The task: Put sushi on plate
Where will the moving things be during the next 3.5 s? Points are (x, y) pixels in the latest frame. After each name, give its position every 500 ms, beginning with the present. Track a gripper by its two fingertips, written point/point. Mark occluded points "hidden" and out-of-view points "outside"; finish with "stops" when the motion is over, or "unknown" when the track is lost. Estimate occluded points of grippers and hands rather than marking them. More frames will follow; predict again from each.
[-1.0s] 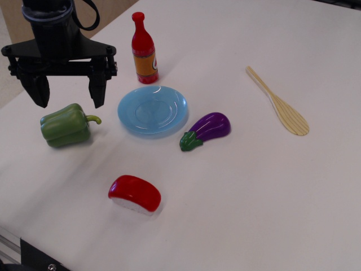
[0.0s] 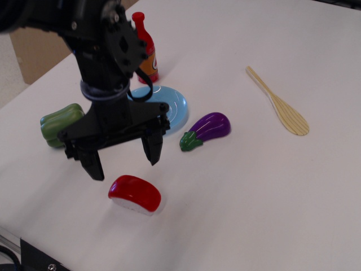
red and white sushi: (135, 195) (135, 195) (137, 194) (130, 179) (133, 127) (150, 97) (151, 97) (151, 102)
black gripper: (99, 180)/(154, 164) (111, 203)/(157, 177) (121, 213)/(159, 188) (118, 200)/(149, 182) (122, 145)/(152, 132) (140, 112)/(169, 102) (140, 108)/(171, 98) (137, 101)/(180, 91)

